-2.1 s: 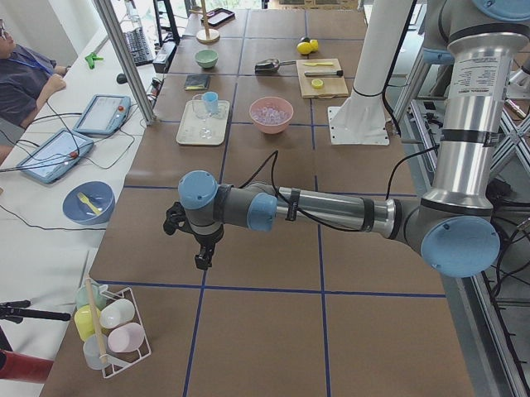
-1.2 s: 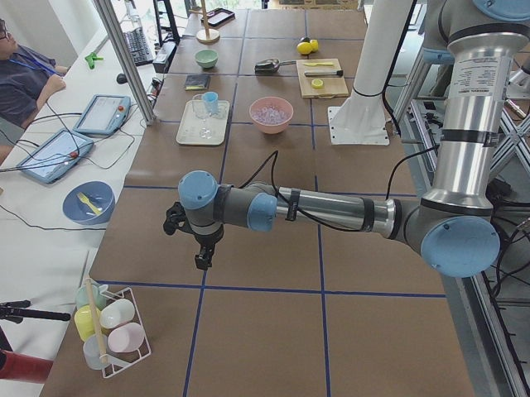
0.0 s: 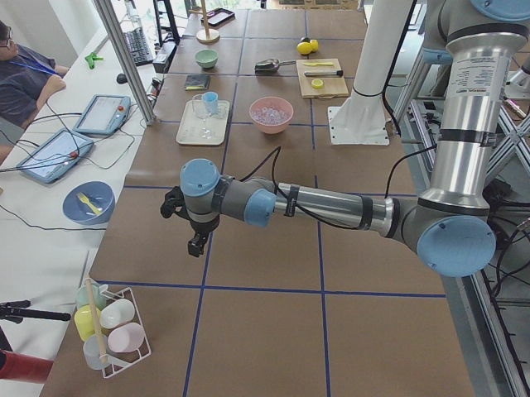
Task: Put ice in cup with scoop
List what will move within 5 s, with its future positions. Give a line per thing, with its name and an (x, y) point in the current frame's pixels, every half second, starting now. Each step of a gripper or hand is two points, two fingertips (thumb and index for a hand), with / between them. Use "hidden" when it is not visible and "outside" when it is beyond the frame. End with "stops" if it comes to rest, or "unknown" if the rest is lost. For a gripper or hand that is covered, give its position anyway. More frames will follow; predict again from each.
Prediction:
robot's left gripper: (199, 251)/(213, 226) (178, 235)/(199, 215) (179, 214)/(202, 198) (207, 177)/(230, 170) (230, 160)/(252, 156) (248, 145)/(267, 143) (263, 136)/(282, 135) stops
robot's right gripper: (264, 6)/outside (259, 9)/(256, 3) (256, 16)/(254, 10) (256, 20)/(254, 14) (255, 24)/(253, 17) (257, 29)/(256, 23) (260, 32)/(259, 27) (264, 37)/(265, 31) (275, 52)/(276, 44) (285, 61)/(285, 53) (288, 67)/(288, 59)

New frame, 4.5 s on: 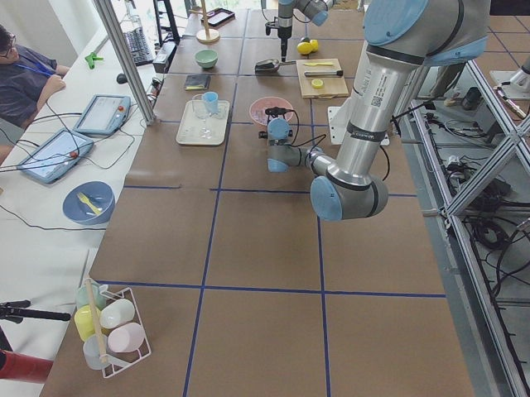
metal scoop: (271, 65) (271, 65) (271, 65) (269, 65) (267, 64) (265, 63) (264, 63) (270, 67) (275, 71) (276, 78) (278, 84)
robot's right gripper: (285, 62)/(285, 54) (288, 67)/(288, 59) (290, 68)/(290, 62) (290, 67)/(290, 65) (289, 64)/(289, 62) (284, 61)/(282, 59) (280, 56)/(277, 55) (285, 55)/(282, 54) (292, 55)/(289, 53) (294, 60)/(290, 58) (295, 63)/(292, 61)

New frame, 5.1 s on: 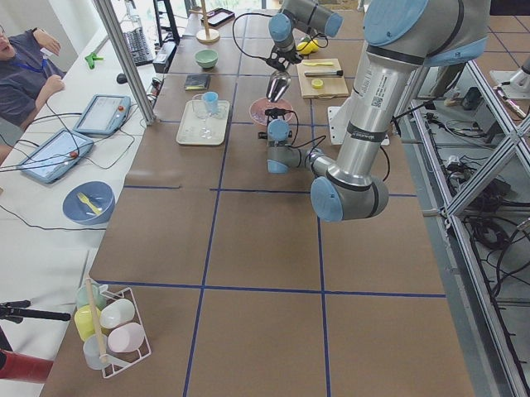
metal scoop: (278, 84) (280, 89) (282, 93) (281, 97) (280, 100) (278, 104) (277, 108) (275, 111) (272, 105) (268, 96) (264, 88)
clear ice cubes: (270, 114) (270, 114) (270, 114) (270, 114) (270, 114) (270, 114) (270, 114) (270, 114) (267, 108) (264, 100) (261, 92)
human hand on the right: (51, 51)/(58, 55) (39, 48)/(40, 47) (27, 45)/(22, 40) (20, 40)/(12, 33) (17, 33)/(11, 26) (15, 32)/(9, 24) (14, 33)/(7, 27) stops
robot's right gripper: (296, 62)/(292, 60) (299, 65)/(295, 63) (300, 68)/(296, 66) (296, 76)/(292, 74) (294, 81)/(290, 79) (291, 86)/(287, 85) (291, 92)/(287, 91) (289, 96)/(286, 94) (289, 94)/(286, 93) (288, 90)/(285, 88) (281, 80)/(278, 78)

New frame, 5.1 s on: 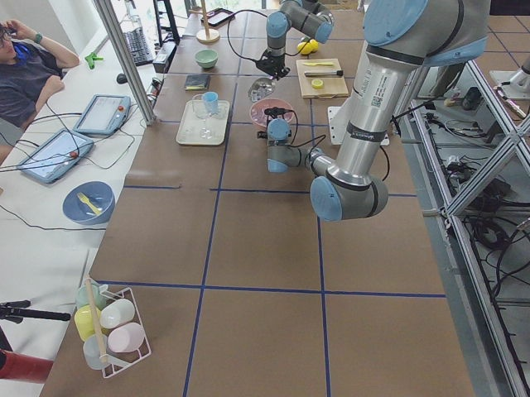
metal scoop: (263, 87) (245, 81) (226, 75) (218, 71) (218, 69) (218, 67) (218, 67) (218, 66) (218, 66) (215, 56) (211, 44)
clear ice cubes: (260, 91) (242, 85) (224, 79) (215, 76) (214, 76) (213, 77) (212, 90) (211, 103) stops
robot's right gripper: (279, 78)/(275, 76) (261, 64)/(257, 62) (241, 59)/(238, 57) (237, 57)/(234, 55) (238, 52)/(235, 50) (239, 47)/(236, 45) (239, 46)/(236, 44) (239, 46)/(236, 44) (239, 46)/(236, 44) (238, 45)/(235, 43) (234, 34)/(232, 31)

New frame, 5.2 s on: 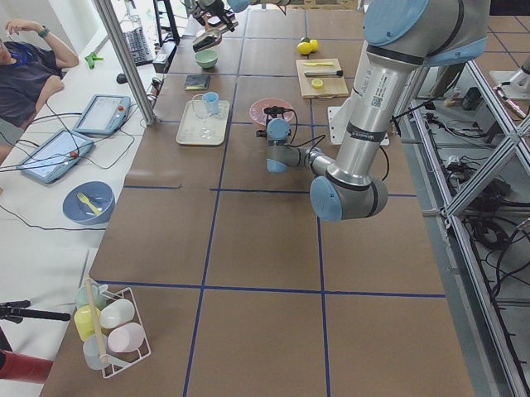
metal scoop: (210, 38) (233, 34) (256, 31) (262, 42) (268, 53) (271, 59) (272, 61) (272, 64) stops
human hand on the right: (17, 33)/(7, 32) (17, 43)/(8, 41) (17, 51)/(9, 50) (22, 53)/(15, 51) (28, 54)/(21, 53) (33, 60)/(27, 60) (39, 70)/(33, 70) (46, 80)/(40, 80) (59, 75)/(61, 76) (74, 68)/(84, 69) (69, 69)/(78, 71)
robot's right gripper: (237, 29)/(235, 26) (263, 25)/(262, 23) (279, 31)/(279, 28) (287, 45)/(287, 43) (291, 57)/(291, 55) (293, 62)/(293, 60) (294, 65)/(293, 63) (293, 67)/(293, 64) (293, 68)/(292, 62) (282, 62)/(282, 54) (264, 44)/(263, 36)

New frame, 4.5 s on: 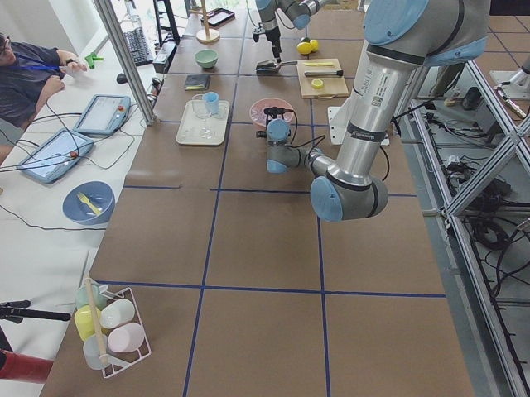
human hand on the left: (60, 79)/(64, 84) (60, 78)/(64, 83) (61, 77)/(64, 83) (61, 76)/(65, 82) (62, 77)/(66, 83) (61, 75)/(65, 81) (60, 73)/(64, 78) (50, 64)/(54, 69) (54, 58)/(57, 63) (69, 57)/(75, 63) (84, 57)/(92, 63)
human hand on the right: (75, 68)/(85, 69) (69, 69)/(78, 72) (62, 71)/(70, 75) (58, 72)/(64, 77) (59, 71)/(63, 77) (60, 72)/(64, 78) (62, 74)/(66, 79) (62, 76)/(67, 82) (63, 79)/(68, 85) (64, 82)/(69, 87) (65, 85)/(70, 90)
robot's left gripper: (262, 134)/(281, 134) (259, 135)/(277, 134) (249, 141)/(269, 141) (228, 157)/(248, 155) (194, 198)/(216, 188) (175, 238)/(194, 217) (174, 257)/(191, 232) (187, 283)/(203, 255) (205, 293)/(218, 264) (210, 294)/(221, 264) (206, 289)/(216, 259)
robot's right gripper: (281, 61)/(281, 52) (264, 43)/(262, 34) (263, 16)/(260, 7) (278, 1)/outside stops

